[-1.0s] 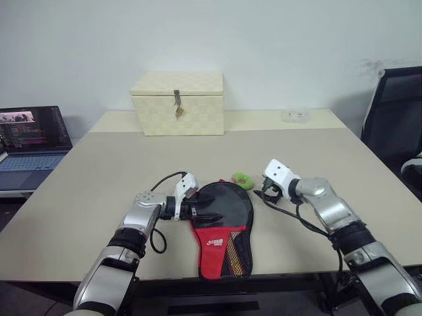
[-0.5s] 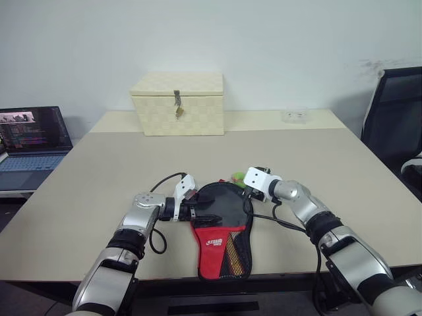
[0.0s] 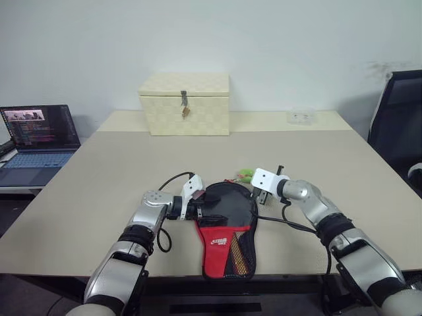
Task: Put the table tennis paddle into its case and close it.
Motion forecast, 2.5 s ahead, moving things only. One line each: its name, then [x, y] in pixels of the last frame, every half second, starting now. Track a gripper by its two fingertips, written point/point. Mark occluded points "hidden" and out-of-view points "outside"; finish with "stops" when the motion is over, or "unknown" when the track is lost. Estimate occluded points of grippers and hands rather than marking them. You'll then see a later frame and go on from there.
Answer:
green plush zipper charm: [248, 176] [281, 205] [288, 240] [278, 262] [267, 284] [270, 289]
red and black paddle case: [227, 229] [236, 229] stops
left gripper: [220, 199]/[228, 219] [229, 199]/[236, 218] [232, 199]/[239, 218] [232, 200]/[240, 219] [233, 202]/[241, 219] [233, 205]/[241, 219]
right gripper: [251, 176]/[249, 180] [284, 206]/[282, 211] [293, 236]/[292, 245] [285, 241]/[285, 256] [277, 247]/[278, 267] [270, 231]/[269, 251]

